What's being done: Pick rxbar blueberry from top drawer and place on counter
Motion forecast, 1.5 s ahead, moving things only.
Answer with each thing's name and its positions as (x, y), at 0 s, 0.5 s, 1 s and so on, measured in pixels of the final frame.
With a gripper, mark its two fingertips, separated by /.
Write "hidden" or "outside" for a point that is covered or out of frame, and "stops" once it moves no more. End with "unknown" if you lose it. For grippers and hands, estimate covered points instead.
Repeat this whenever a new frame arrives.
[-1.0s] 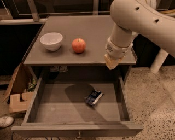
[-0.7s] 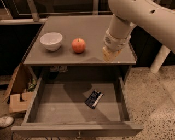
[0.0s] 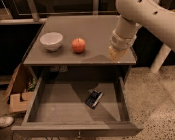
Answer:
robot gripper: (114, 62)/(117, 61) (139, 64)/(141, 64) (167, 67)/(170, 67) outside

